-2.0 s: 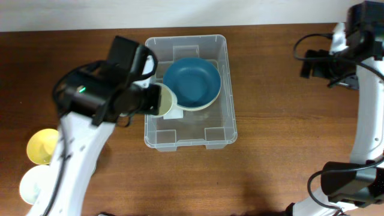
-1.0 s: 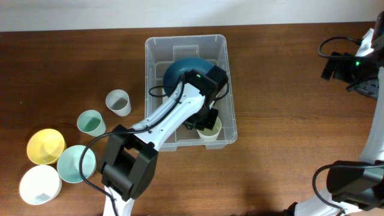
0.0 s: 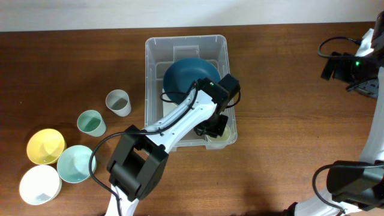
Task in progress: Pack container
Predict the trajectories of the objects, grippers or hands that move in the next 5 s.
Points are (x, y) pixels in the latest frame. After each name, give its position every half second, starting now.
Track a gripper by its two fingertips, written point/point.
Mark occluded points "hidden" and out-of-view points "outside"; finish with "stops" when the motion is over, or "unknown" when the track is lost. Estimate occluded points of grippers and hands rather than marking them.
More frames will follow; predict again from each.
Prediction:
green cup: (91, 123) (91, 123) (91, 123) (91, 123) (91, 123) (91, 122) (85, 112) (107, 86) (181, 92) (212, 111) (215, 122)
robot's left gripper: (204, 133)/(211, 135) (180, 97)/(193, 100) (88, 81)/(103, 75) (53, 122)/(79, 107) (57, 137)/(79, 121) (76, 129)/(86, 123) (82, 129)/(82, 128) (81, 88)/(82, 88) (175, 93)/(175, 93) (203, 110)/(203, 111) (206, 121)/(206, 121)

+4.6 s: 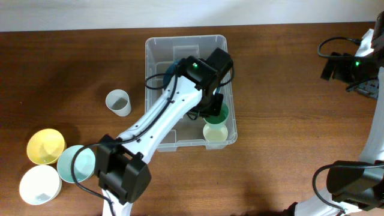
green cup: (216, 115) (215, 124) (215, 130) (215, 130) (215, 130) (215, 130) (215, 130) (215, 130) (215, 130) hidden hidden
gray cup: (118, 103) (118, 103) (118, 103) (118, 103) (118, 103) (118, 103) (126, 102) (164, 82) (201, 109) (215, 123) (215, 128)
robot's left gripper: (205, 114)/(205, 114) (205, 122)/(205, 122) (200, 123)/(211, 125) (101, 85)/(122, 78) (87, 105)/(105, 95) (105, 111)/(112, 107) (111, 109)/(111, 109) (154, 86)/(154, 86) (206, 115)/(206, 115) (197, 119)/(211, 122) (151, 99)/(185, 100)

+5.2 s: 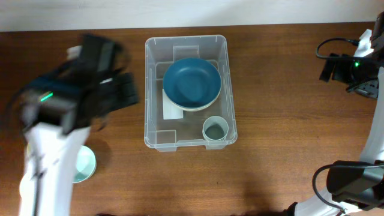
mint green bowl: (77, 164) (77, 164) (77, 164) (80, 160) (83, 156) (104, 126) (143, 111) (163, 122) (169, 127) stops
robot's left gripper: (93, 102)/(132, 91) (51, 143)/(83, 120) (80, 157)/(107, 139) (92, 156)/(109, 145) (102, 149)/(102, 149) (113, 109)/(113, 109) (173, 108)/(173, 108) (183, 124)/(183, 124) (175, 132)/(185, 132) (101, 104)/(124, 94) (50, 139)/(71, 120)

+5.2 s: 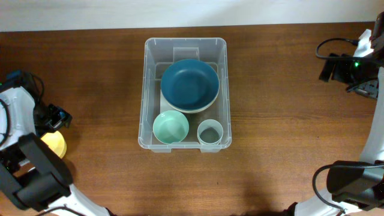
yellow bowl: (46, 146) (54, 149) (96, 137) (139, 124) (166, 119) (169, 124) stops
white bowl: hidden (35, 208) (34, 211) (32, 214) (31, 215) (31, 215) (31, 215) (31, 215) (31, 215) (31, 215) hidden
robot's left gripper: (47, 145)/(67, 128) (70, 141)/(70, 141) (85, 96)/(85, 96) (167, 99)/(167, 99) (184, 121)/(187, 121) (176, 116)/(187, 117) (176, 102)/(182, 102) (177, 109)/(180, 109) (178, 114)/(178, 114) (162, 106)/(164, 106) (52, 135)/(60, 125)

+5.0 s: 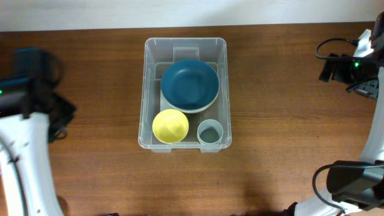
white bowl: hidden hidden hidden hidden hidden hidden (42, 165) (77, 101) hidden (166, 121) (170, 126)
robot's left gripper: (52, 135)/(60, 125) (32, 196)/(37, 176) (40, 215)/(42, 195) outside/(36, 193) (39, 215)/(41, 200) (41, 203)/(41, 203) (37, 145)/(37, 145) (117, 88)/(117, 88) (180, 111)/(180, 111) (182, 125)/(182, 125) (172, 115)/(189, 119)

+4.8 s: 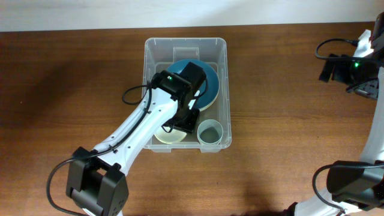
robot's left gripper: (173, 125)/(190, 130) (128, 86)/(152, 85) (62, 99)/(97, 83) (64, 100)/(99, 84) (64, 100)/(99, 85) (66, 99)/(101, 84) (72, 83)/(107, 72) (77, 91)/(114, 85) (73, 144)/(112, 136) (71, 171)/(108, 155) (72, 175)/(108, 159)
robot's right gripper: (321, 78)/(354, 90) (320, 69)/(320, 69) (262, 61)/(262, 61) (226, 81)/(226, 81) (220, 83)/(220, 83) (265, 83)/(267, 83) (292, 53)/(326, 59) (300, 52)/(337, 59) (295, 82)/(334, 88) (284, 135)/(320, 140) (284, 139)/(320, 144)

